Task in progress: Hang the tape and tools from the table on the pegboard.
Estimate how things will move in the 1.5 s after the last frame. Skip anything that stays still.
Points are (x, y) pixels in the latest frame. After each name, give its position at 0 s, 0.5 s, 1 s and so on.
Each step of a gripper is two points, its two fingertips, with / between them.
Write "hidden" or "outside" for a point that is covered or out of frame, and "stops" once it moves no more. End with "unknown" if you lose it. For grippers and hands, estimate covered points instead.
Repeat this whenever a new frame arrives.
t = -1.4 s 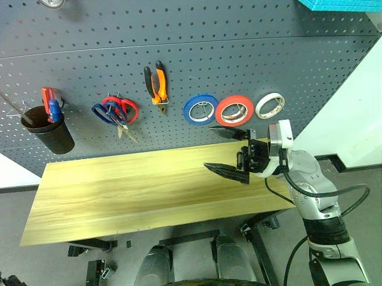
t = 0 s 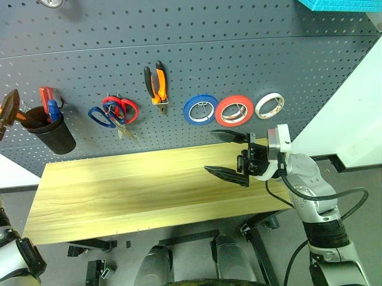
orange and black handled tool: (27, 119) (31, 120) (34, 121) (36, 121)
left gripper: (16, 89)/(17, 108) (46, 118)/(52, 135) (80, 152)/(94, 168) (107, 179)/(128, 194)
right gripper: (208, 132)/(204, 167) (225, 144)/(218, 175) (246, 159)/(236, 185) (263, 172)/(251, 193)

